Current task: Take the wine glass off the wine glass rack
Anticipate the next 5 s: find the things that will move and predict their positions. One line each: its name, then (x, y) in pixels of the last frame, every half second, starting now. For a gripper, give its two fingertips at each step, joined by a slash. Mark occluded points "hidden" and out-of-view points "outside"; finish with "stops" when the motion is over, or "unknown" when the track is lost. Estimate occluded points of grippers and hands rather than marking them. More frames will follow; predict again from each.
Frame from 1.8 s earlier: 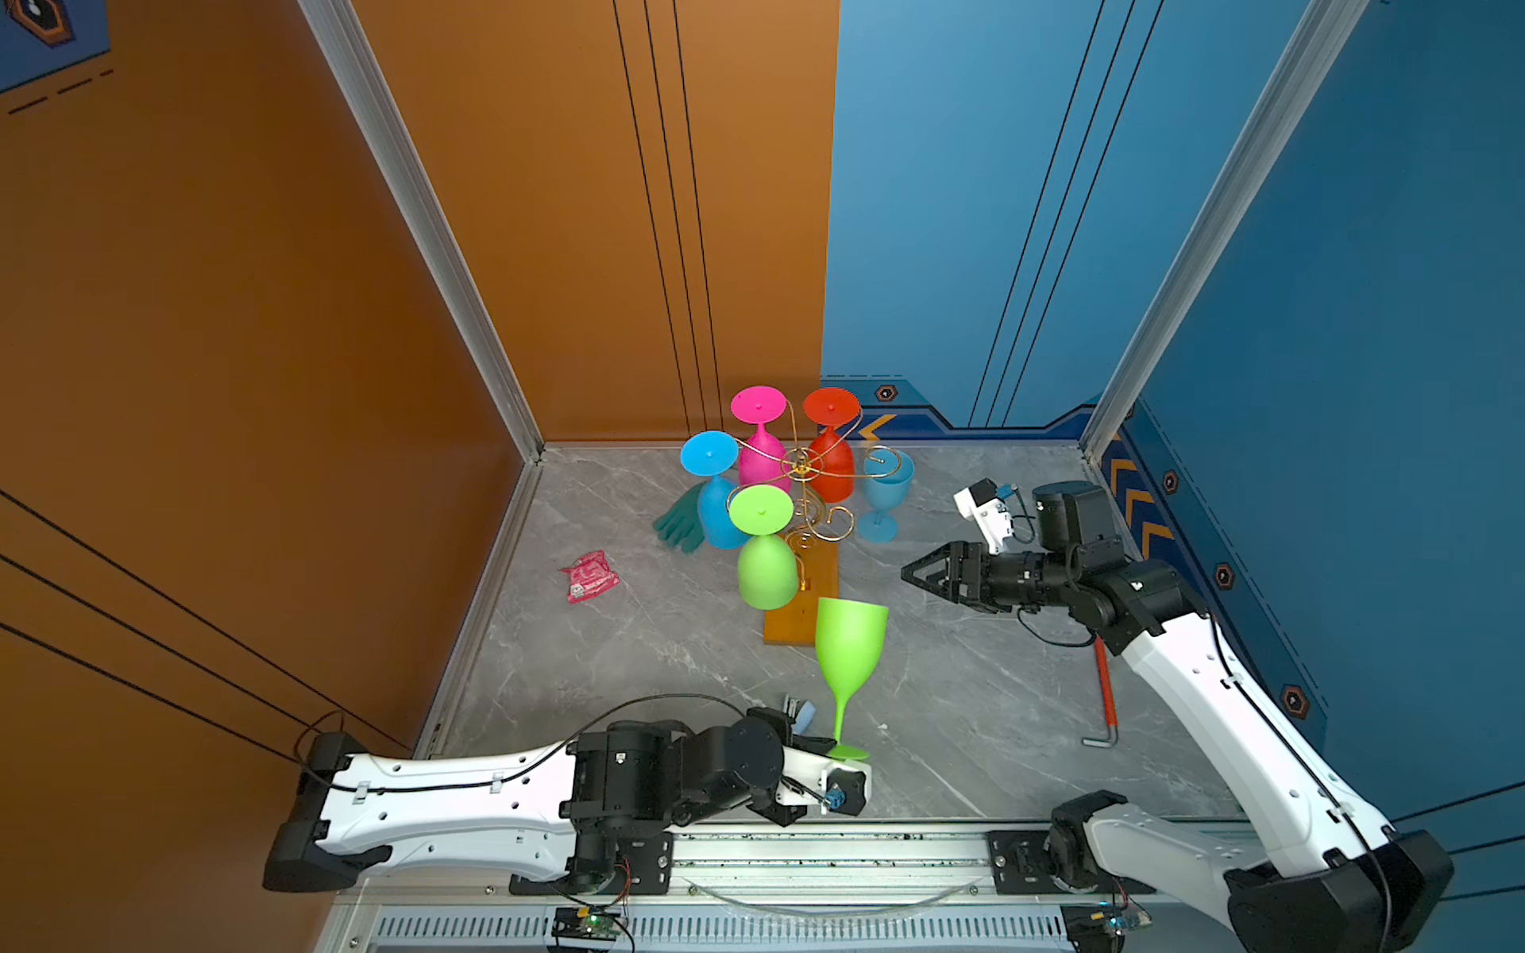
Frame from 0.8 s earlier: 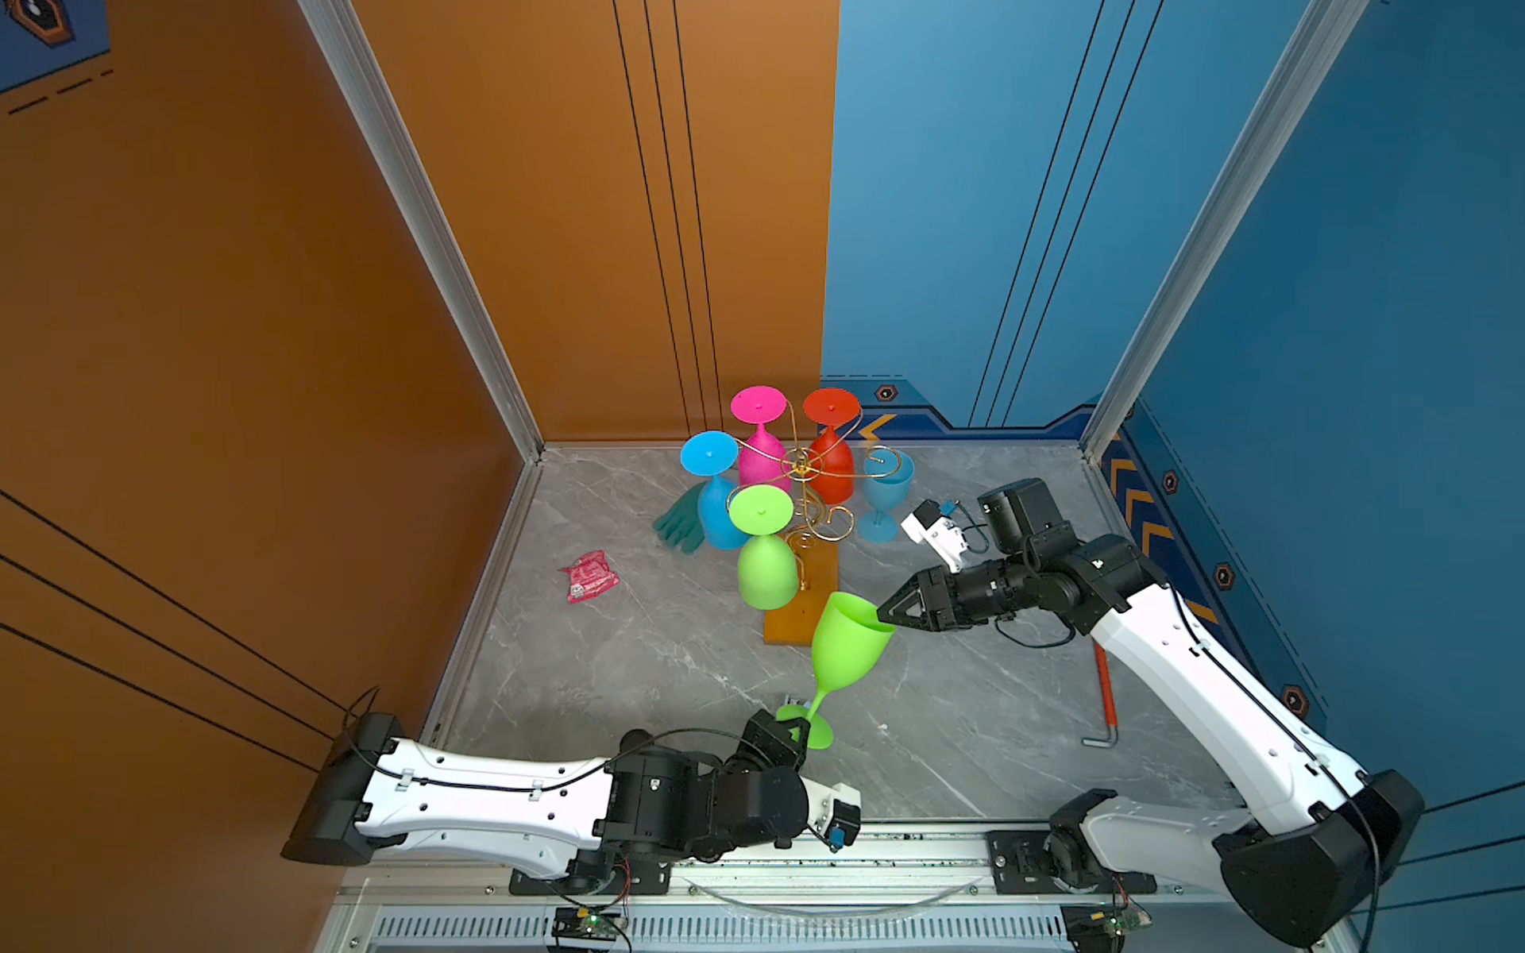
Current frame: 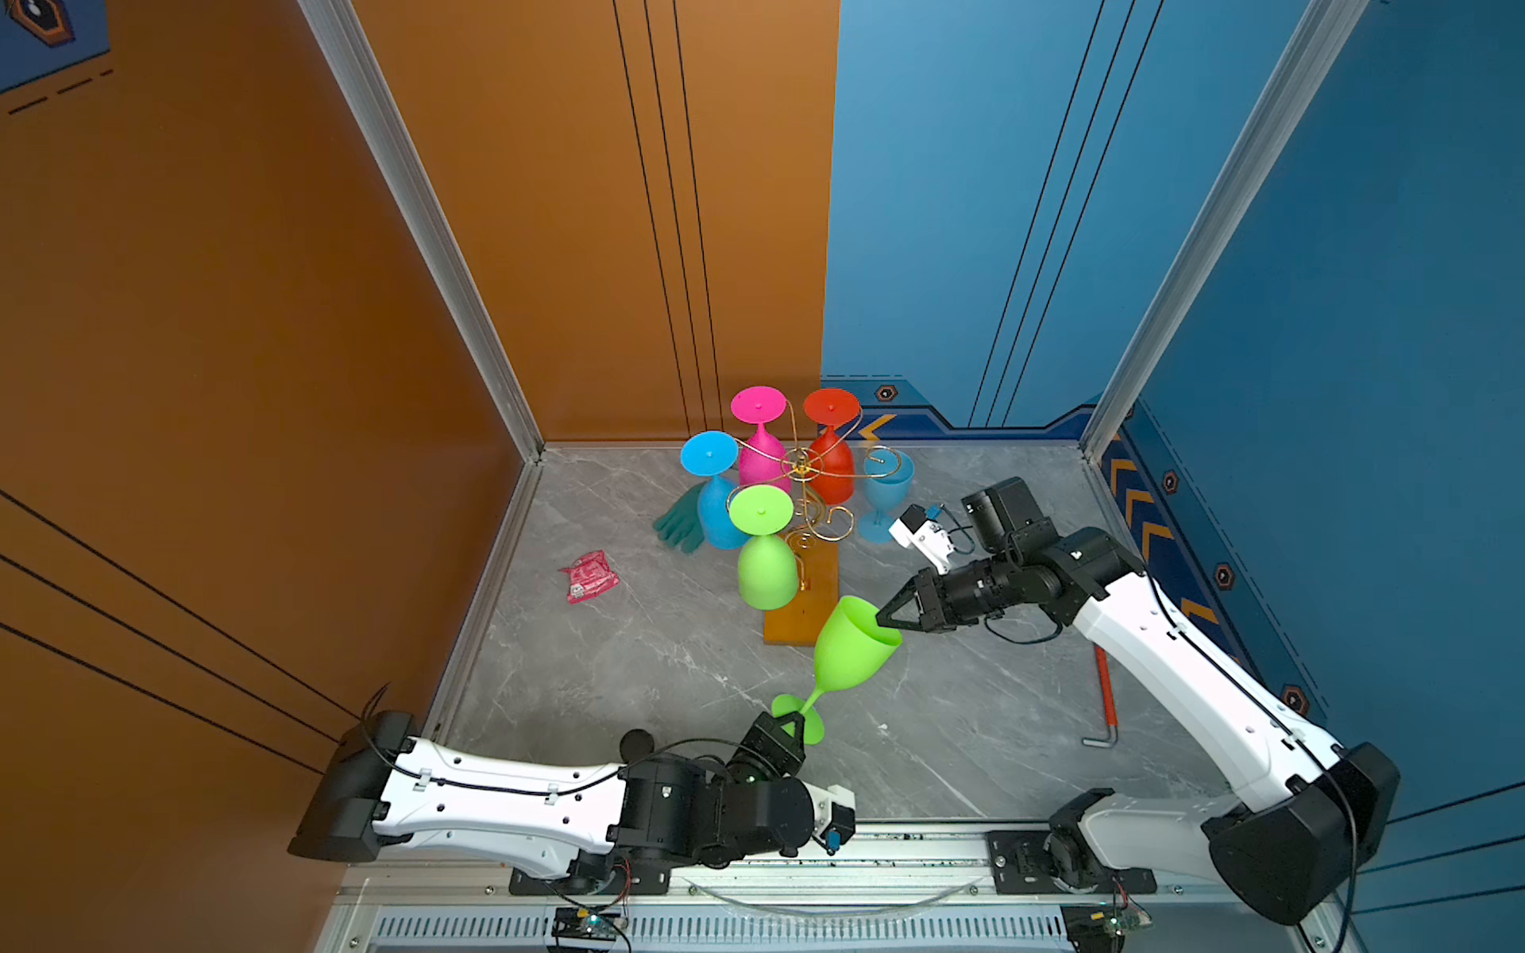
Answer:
green wine glass: (846, 653) (851, 643) (879, 616) (910, 587) (940, 557) (952, 528) (948, 505) (941, 496) stops
robot's left gripper: (799, 716)/(798, 718) (806, 707)/(795, 732) (802, 690)/(801, 752) (746, 629)/(790, 690) (687, 603)/(748, 644) (643, 597)/(711, 619) (634, 597)/(702, 613) (635, 597)/(703, 614) (640, 597)/(707, 614) stops
robot's right gripper: (879, 621)/(880, 621) (888, 612)/(888, 612) (910, 590)/(911, 590) (949, 563)/(950, 563) (977, 530)/(978, 530) (990, 504)/(990, 504) (979, 478)/(980, 478) (974, 474)/(975, 474) (973, 472)/(975, 472) (963, 473)/(975, 475) (969, 445)/(1008, 448)

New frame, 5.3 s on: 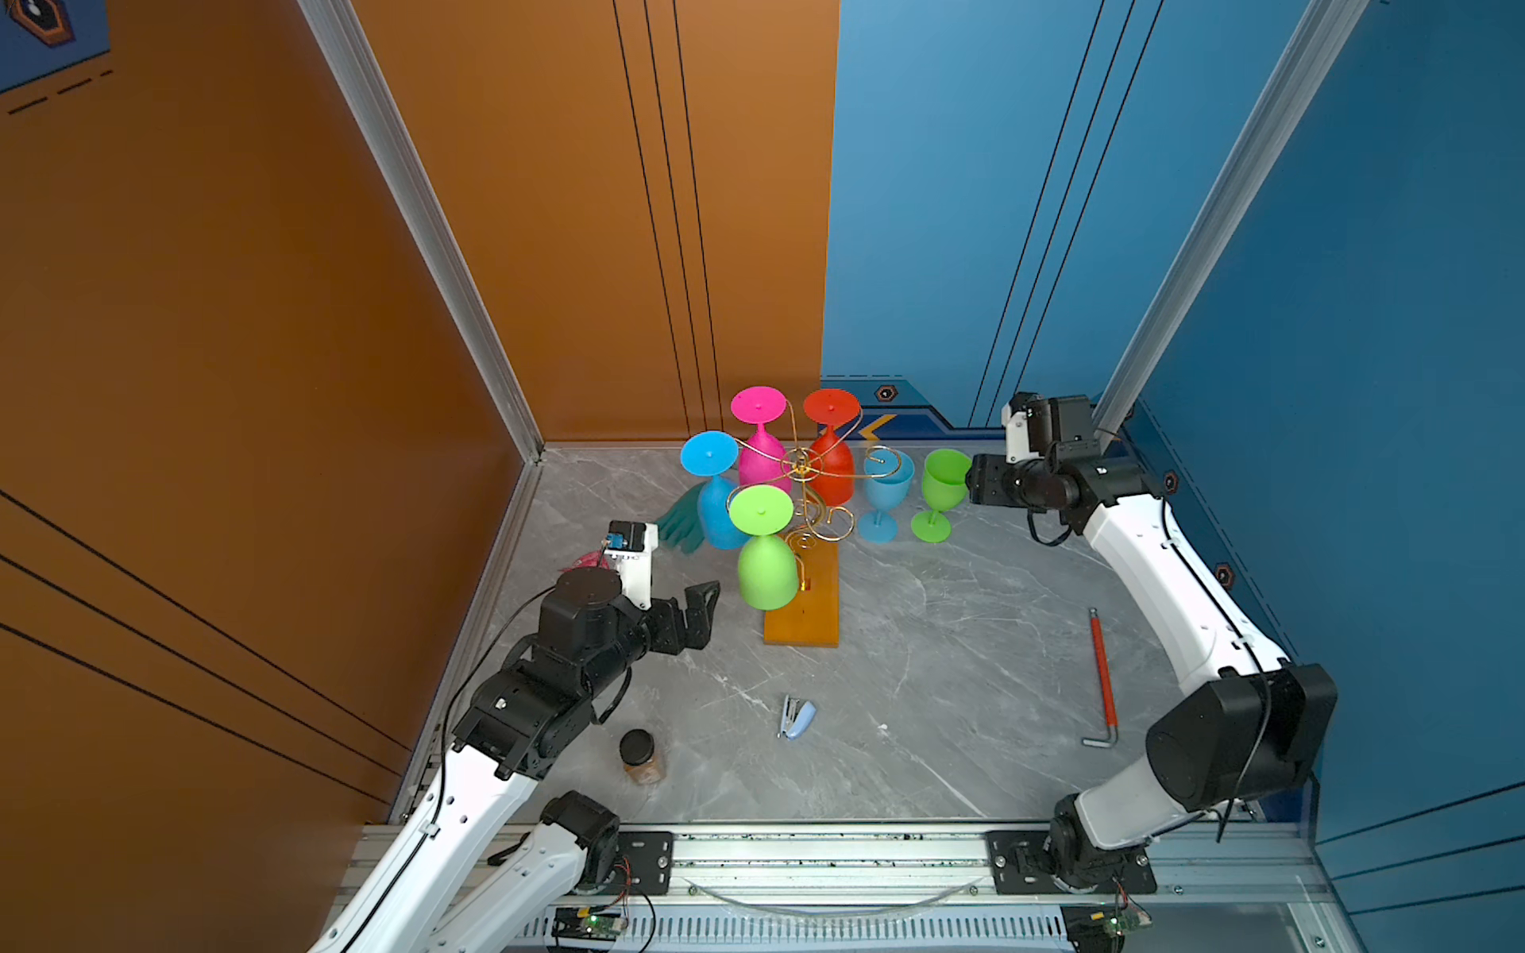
light green wine glass: (765, 550) (765, 550) (765, 550) (765, 550) (765, 550) (769, 546) (760, 534) (748, 534) (740, 528) (745, 515) (761, 512)
robot's left gripper: (652, 578)/(717, 586) (686, 559)/(733, 556) (720, 552)/(745, 540) (731, 531)/(744, 519) (740, 530)/(750, 518) (744, 525)/(749, 519) (743, 525)/(744, 522) (731, 522)/(731, 520) (721, 510)/(722, 508) (724, 492)/(724, 490) (738, 490)/(738, 488)
robot's right gripper: (969, 477)/(1011, 480) (966, 534)/(1007, 538) (967, 559)/(1007, 562) (966, 565)/(1006, 569) stops

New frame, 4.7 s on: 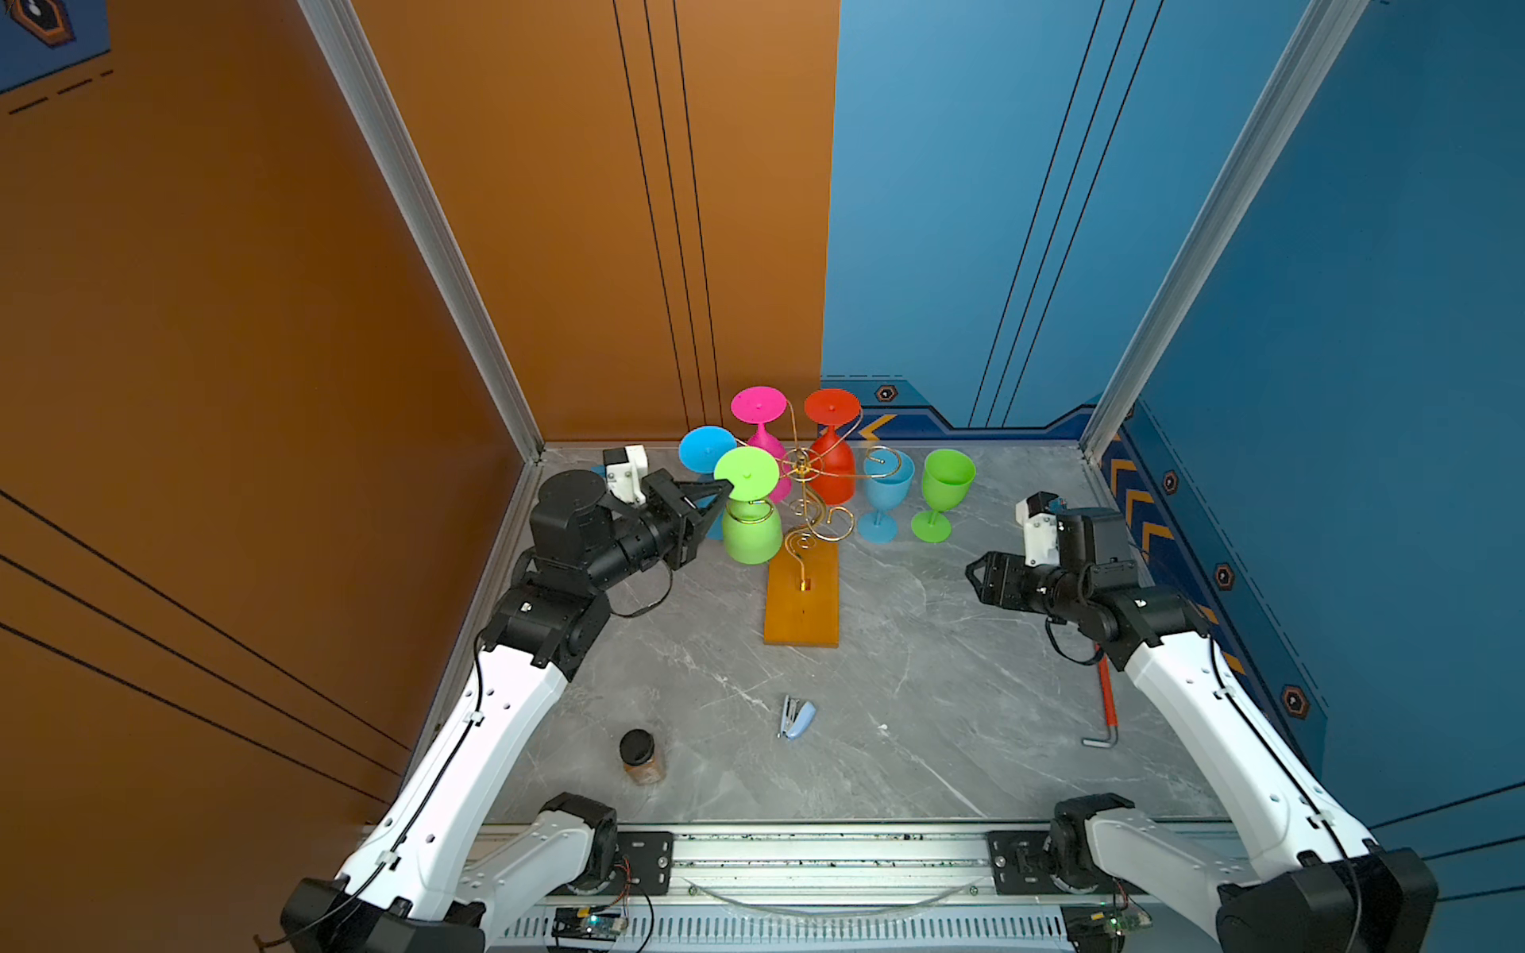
light green wine glass: (751, 507) (768, 514) (780, 528) (784, 546) (779, 584) (803, 608) (824, 628) (841, 643) (855, 647) (863, 635) (865, 631)
robot's left gripper: (729, 486)/(729, 484) (752, 489)/(752, 487) (763, 506)/(764, 505) (761, 524)/(761, 523) (762, 575)/(762, 574) (799, 639)/(800, 640) (825, 681)/(827, 683) (826, 725)/(827, 728) (819, 722)/(818, 724) (817, 704)/(816, 706) (815, 700)/(814, 702)
robot's right gripper: (968, 571)/(1008, 577) (972, 571)/(1011, 578) (973, 571)/(1012, 578) (968, 571)/(1007, 578) (958, 576)/(995, 583) (950, 580)/(988, 585) (930, 584)/(966, 588) (911, 578)/(941, 582) (891, 585)/(918, 588) (890, 600)/(909, 601) (894, 604)/(897, 604)

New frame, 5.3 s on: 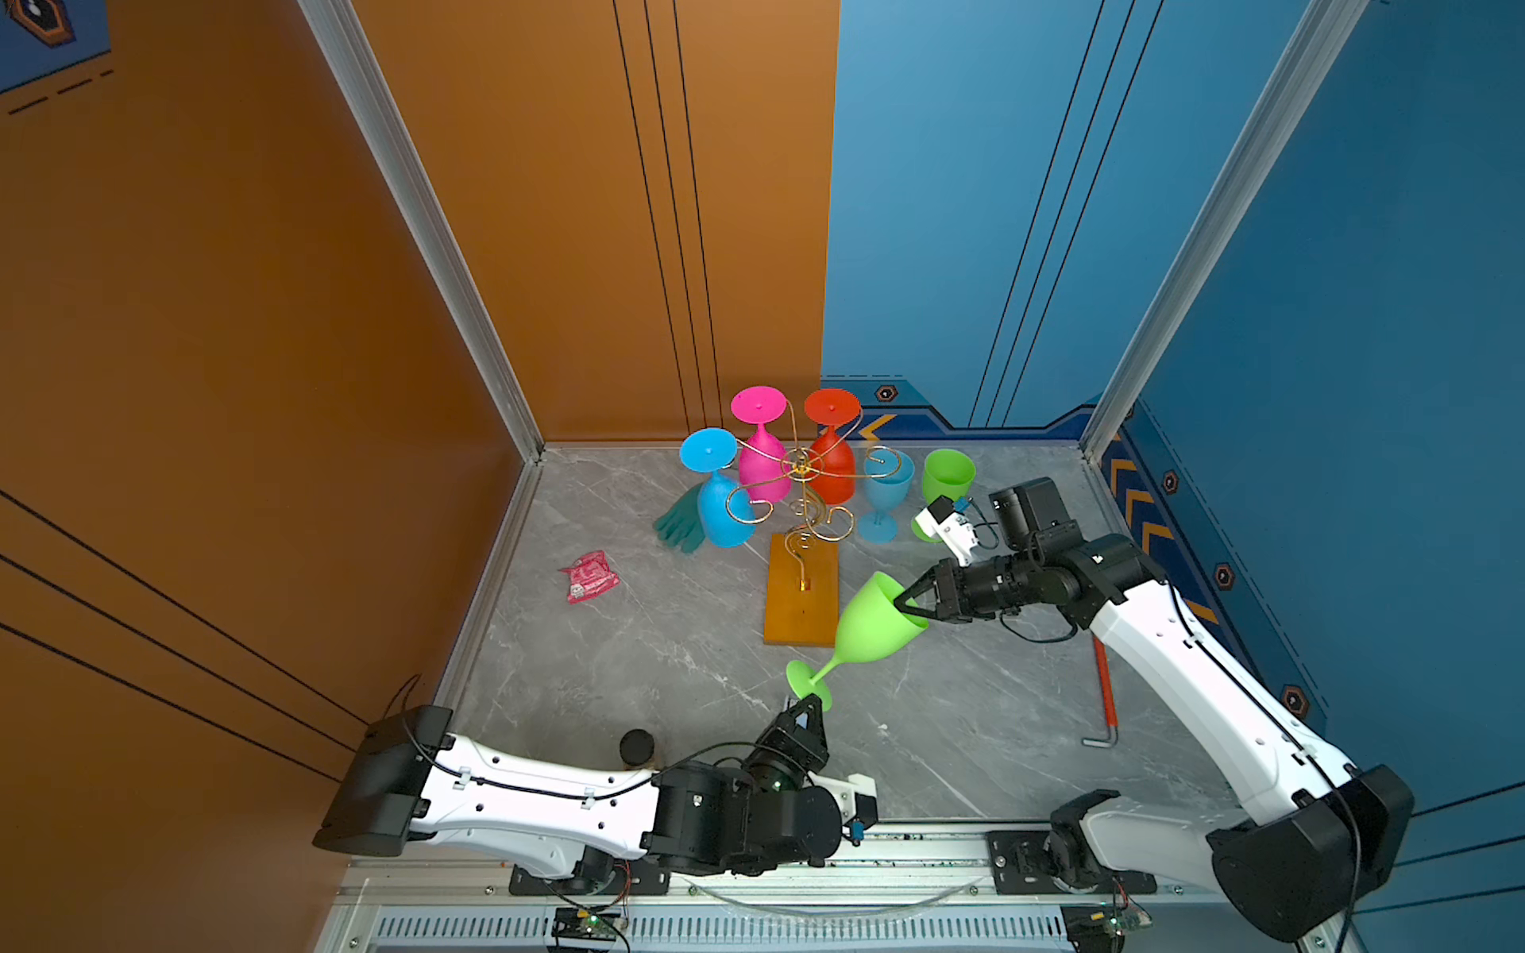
light green wine glass: (865, 629) (881, 607) (902, 572) (902, 553) (896, 541) stops
robot's left gripper: (817, 698)/(811, 703) (816, 682)/(805, 714) (744, 612)/(780, 659) (651, 588)/(718, 620) (626, 596)/(694, 613) (618, 602)/(685, 612) (613, 597)/(680, 602) (618, 569)/(681, 561) (618, 532)/(661, 509) (658, 493)/(678, 470) (674, 468)/(687, 449)
robot's right gripper: (897, 606)/(898, 606) (912, 586)/(913, 586) (935, 549)/(936, 549) (933, 523)/(934, 522) (920, 515)/(921, 515) (913, 515)/(914, 515) (904, 515)/(918, 512) (906, 501)/(944, 496) (933, 525)/(973, 526) (945, 560)/(983, 560) (955, 573)/(992, 573)

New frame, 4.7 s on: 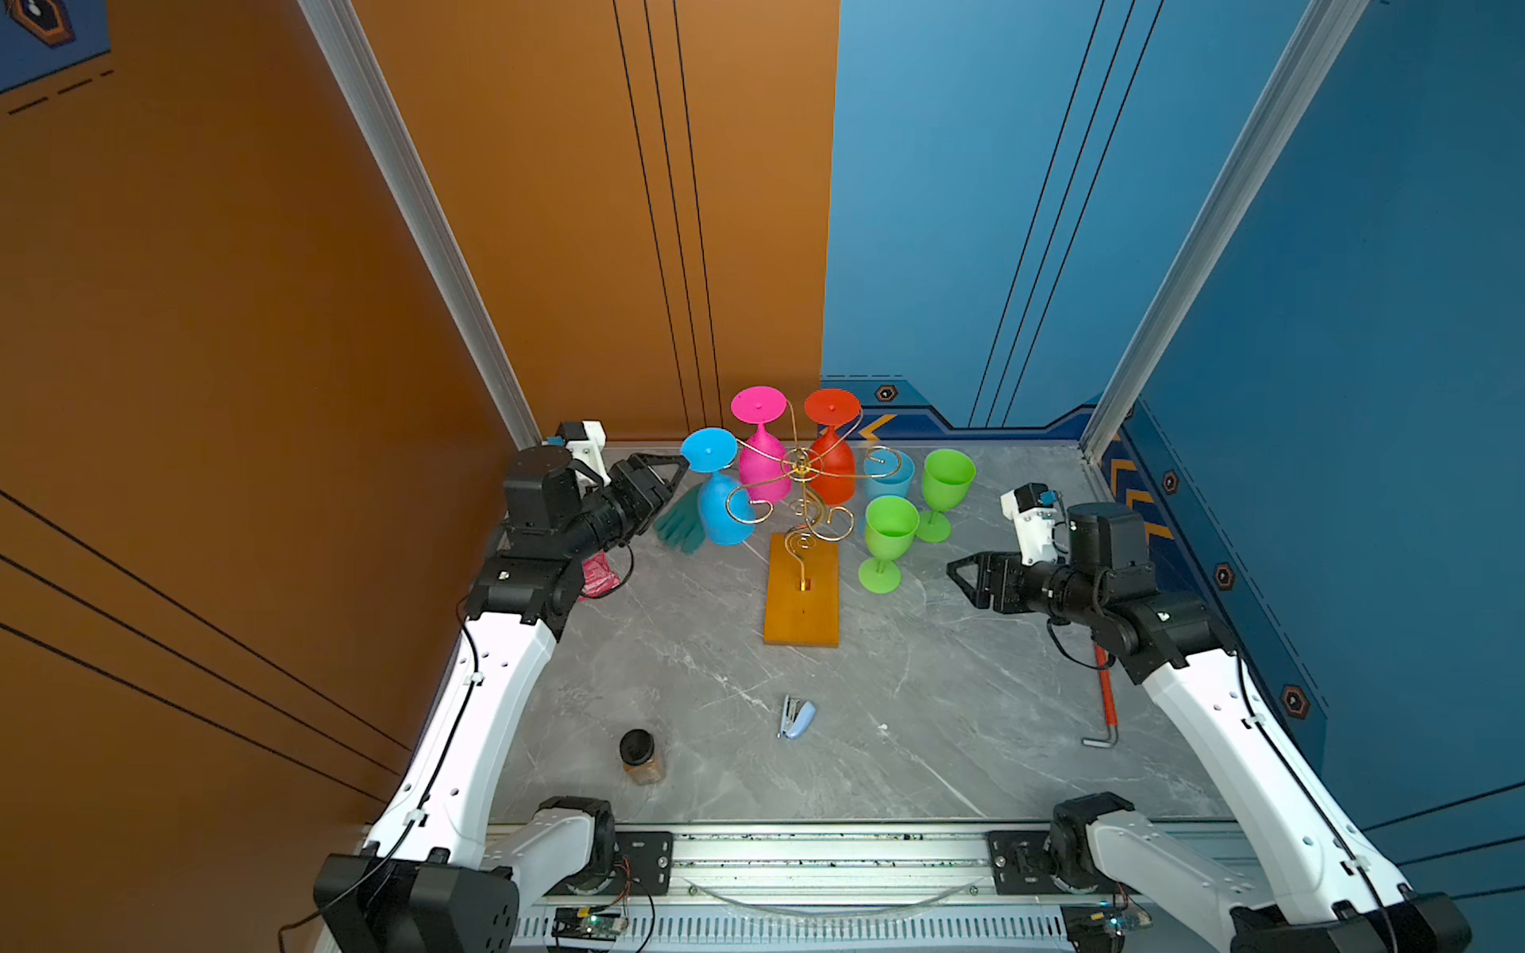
blue wine glass: (720, 491) (720, 491) (717, 489) (716, 486) (718, 480) (720, 476) (723, 476) (731, 477) (735, 487) (732, 503) (693, 510)
robot's left gripper: (668, 482)/(685, 461) (679, 467)/(690, 451) (688, 458)/(693, 448) (691, 445)/(691, 443) (694, 436)/(695, 434) (696, 436)/(697, 435) (697, 440)/(698, 438) (715, 436)/(716, 435) (716, 445)/(717, 443) (708, 461)/(708, 459) (667, 470)/(667, 468)

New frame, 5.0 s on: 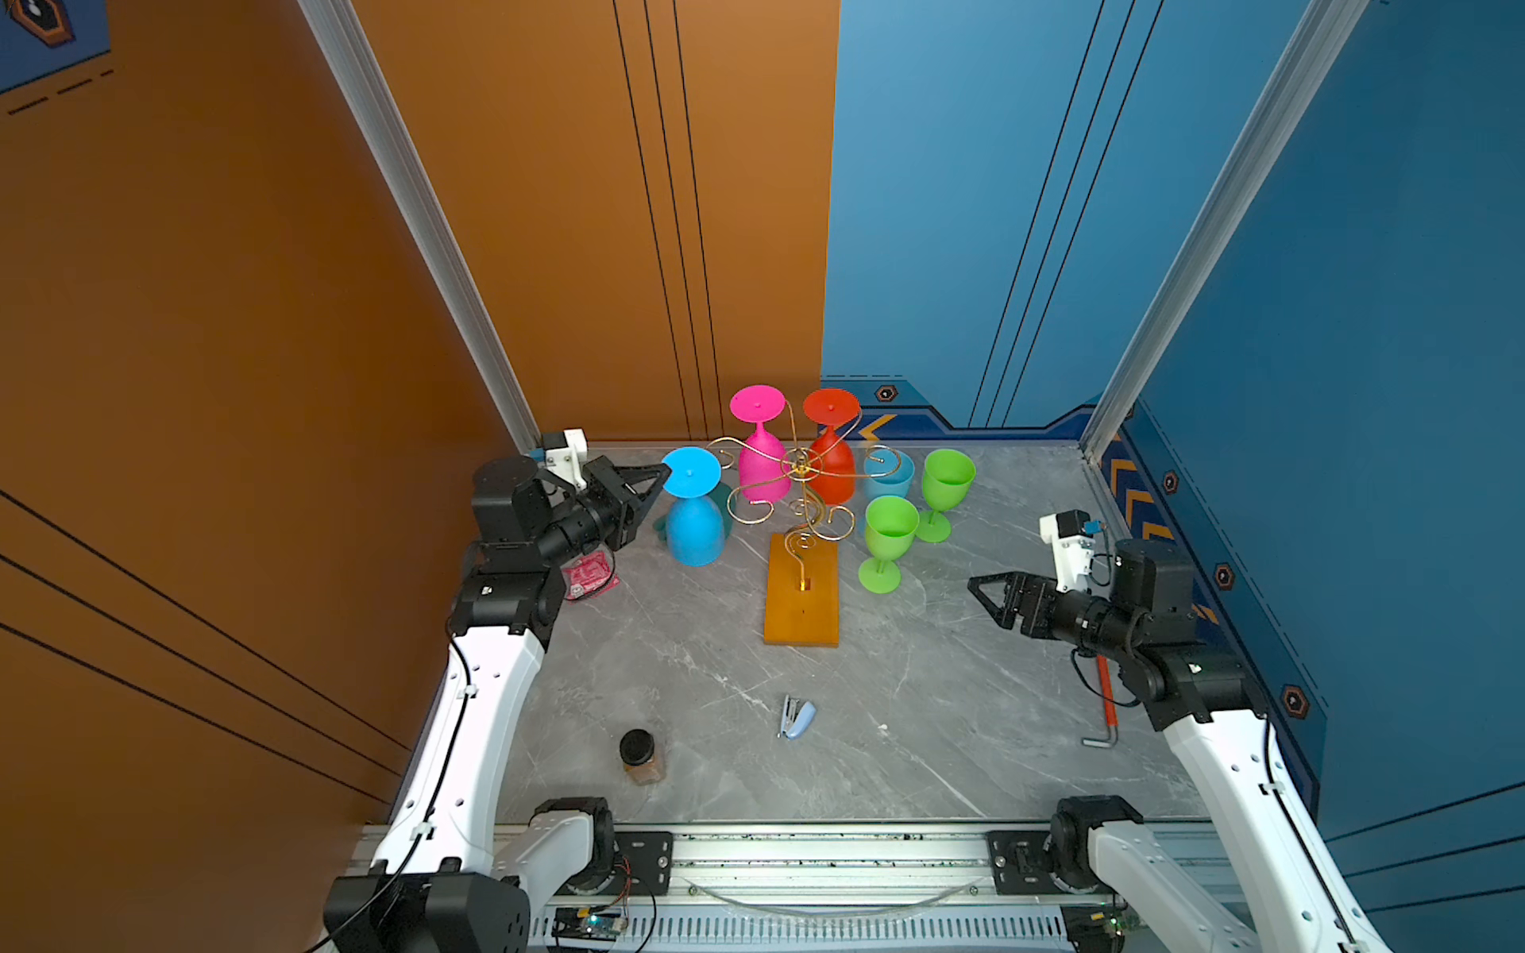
blue wine glass: (693, 510) (656, 529) (657, 562) (718, 615) (769, 649) (797, 651) (823, 652) (839, 658) (843, 650) (848, 645) (852, 640)
robot's left gripper: (667, 470)/(667, 468) (633, 486)/(634, 484) (646, 536)/(648, 536) (720, 602)/(721, 603) (784, 665)/(785, 667) (816, 697)/(817, 700) (828, 736)/(828, 739) (828, 745)/(827, 748) (824, 737)/(823, 740) (821, 726)/(819, 728) (821, 718)/(820, 719)
robot's right gripper: (971, 583)/(1005, 589) (968, 584)/(1001, 590) (955, 587)/(988, 594) (945, 585)/(980, 591) (940, 590)/(975, 596) (937, 591)/(972, 596) (923, 587)/(957, 591) (912, 587)/(944, 590) (898, 593)/(927, 594) (887, 601)/(911, 601) (887, 606)/(900, 606)

